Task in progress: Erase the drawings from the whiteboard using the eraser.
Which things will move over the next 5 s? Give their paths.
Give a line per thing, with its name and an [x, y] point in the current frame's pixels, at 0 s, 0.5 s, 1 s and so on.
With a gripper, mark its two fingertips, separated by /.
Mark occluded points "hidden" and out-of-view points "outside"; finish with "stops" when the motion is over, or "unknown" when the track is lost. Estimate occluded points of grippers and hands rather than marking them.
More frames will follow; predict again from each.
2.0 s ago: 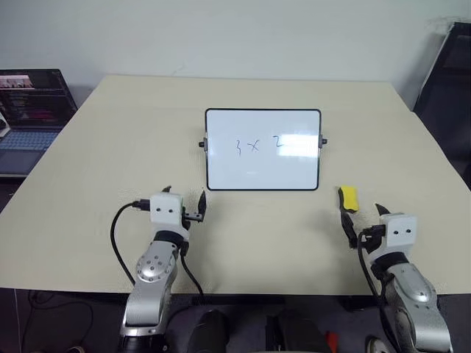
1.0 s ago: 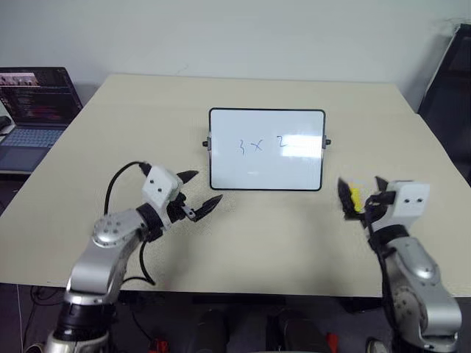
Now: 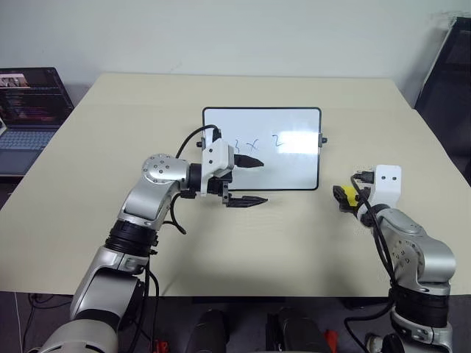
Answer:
yellow and black eraser: [348, 199] [348, 199] [337, 190] [323, 178] [296, 149] [276, 135] [282, 139] [286, 138] [289, 150] [290, 141] [285, 142]
left gripper: [264, 164]/[269, 199] [267, 166]/[271, 201] [256, 161]/[265, 193] [243, 154]/[258, 182] [233, 149]/[252, 172] [230, 149]/[251, 172] [229, 154]/[249, 177] [228, 157]/[248, 181] [228, 160]/[247, 184] [223, 156]/[244, 178] [206, 155]/[232, 171]
right gripper: [334, 187]/[371, 185] [333, 190]/[366, 188] [328, 187]/[347, 183] [316, 180]/[332, 173] [290, 154]/[305, 146] [272, 141]/[285, 132] [279, 145]/[291, 134] [283, 145]/[294, 134] [286, 157]/[297, 146] [286, 147]/[298, 137] [279, 148]/[294, 139]

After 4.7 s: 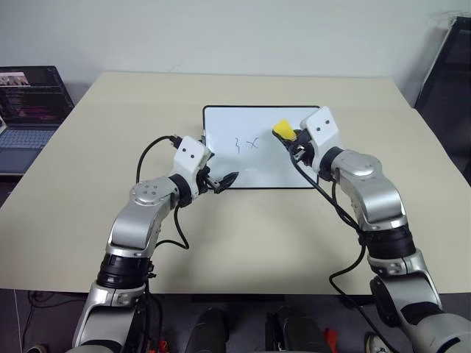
yellow and black eraser: [286, 133] [285, 148] [279, 153] [265, 133] [263, 139] [260, 144] [259, 148] [265, 137] [266, 142] [266, 147] [277, 153]
left gripper: [214, 154]/[238, 172] [200, 156]/[228, 170] [188, 157]/[219, 167] [193, 152]/[222, 164] [201, 153]/[228, 168] [210, 155]/[234, 173] [212, 155]/[237, 174] [213, 156]/[238, 175] [216, 157]/[241, 176] [214, 158]/[239, 176] [203, 164]/[231, 179]
right gripper: [280, 139]/[295, 130] [279, 154]/[293, 145] [274, 159]/[287, 150] [262, 140]/[274, 129] [260, 146]/[271, 134] [259, 151]/[268, 139] [258, 155]/[267, 143] [264, 145]/[273, 132] [265, 149]/[274, 137] [264, 154]/[274, 142] [272, 160]/[285, 148]

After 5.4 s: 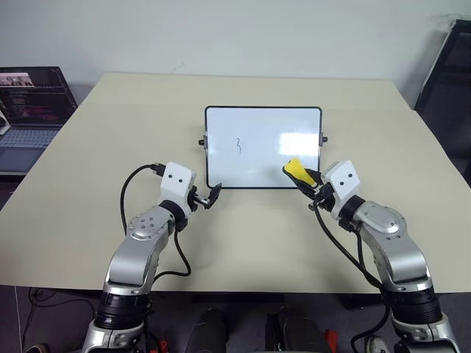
yellow and black eraser: [299, 173] [270, 156] [242, 135] [243, 140] [243, 144] [247, 150] [245, 151] [245, 154] [256, 159] [283, 165] [315, 173]
left gripper: [192, 173]/[222, 183] [193, 165]/[221, 179] [194, 154]/[222, 171] [198, 156]/[224, 174] [199, 157]/[224, 175] [195, 156]/[220, 173] [194, 157]/[220, 174] [194, 158]/[219, 175] [194, 160]/[219, 176] [196, 164]/[222, 180] [213, 162]/[237, 182]
right gripper: [293, 179]/[305, 168] [267, 163]/[279, 152] [240, 143]/[251, 131] [242, 147]/[251, 135] [244, 152]/[250, 139] [247, 157]/[252, 143] [246, 158]/[250, 144] [246, 161]/[249, 147] [257, 166]/[261, 153] [280, 172]/[288, 159] [310, 180]/[322, 169]

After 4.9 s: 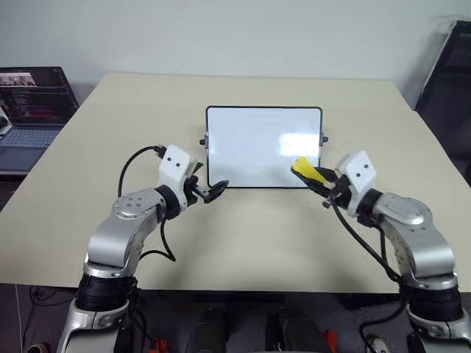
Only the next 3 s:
yellow and black eraser: [308, 171] [341, 180] [359, 187] [361, 191] stops
left gripper: [202, 163]/[229, 181] [253, 157]/[269, 185] [285, 162]/[293, 194] [297, 165]/[302, 200] [276, 160]/[288, 189] [208, 164]/[235, 178] [160, 182]/[194, 185]
right gripper: [304, 179]/[315, 167] [335, 185]/[350, 179] [351, 190]/[368, 186] [350, 192]/[373, 188] [346, 182]/[379, 179] [335, 175]/[369, 170] [321, 186]/[352, 179]

